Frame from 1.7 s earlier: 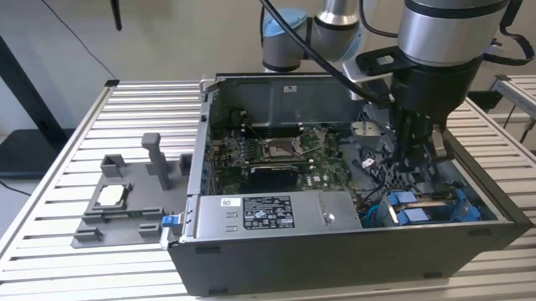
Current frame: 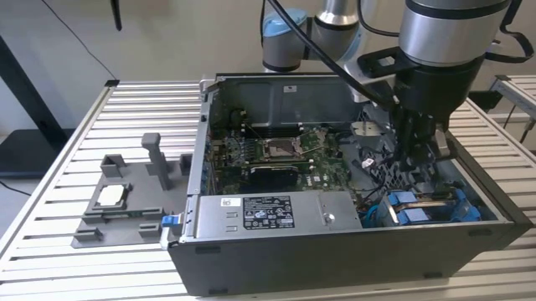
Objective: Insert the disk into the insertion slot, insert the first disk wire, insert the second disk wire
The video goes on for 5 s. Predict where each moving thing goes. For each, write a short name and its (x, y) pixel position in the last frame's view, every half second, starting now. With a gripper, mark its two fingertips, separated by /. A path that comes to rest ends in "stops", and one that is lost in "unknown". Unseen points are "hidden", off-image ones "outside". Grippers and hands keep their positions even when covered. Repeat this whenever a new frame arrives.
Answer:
black disk cable: (393, 173) (393, 173) (395, 175) (398, 178) (401, 181) (404, 183) (407, 185) (408, 186) stops
gripper: (400, 158)/(405, 168) (402, 161)/(404, 165) (403, 164)/(405, 168) (407, 170)/(409, 174) (412, 173)/(414, 176) (414, 178)/(416, 181) (420, 182)/(422, 185) (423, 183)/(424, 187) (423, 185)/(425, 188) stops

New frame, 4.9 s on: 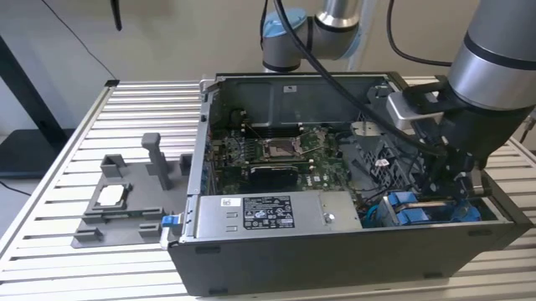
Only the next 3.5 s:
gripper: (424, 187)/(426, 191) (424, 188)/(425, 192) (423, 190)/(424, 193) (423, 190)/(424, 194) (422, 190)/(424, 194) (422, 186)/(426, 194) (425, 182)/(429, 191) (429, 176)/(434, 184)

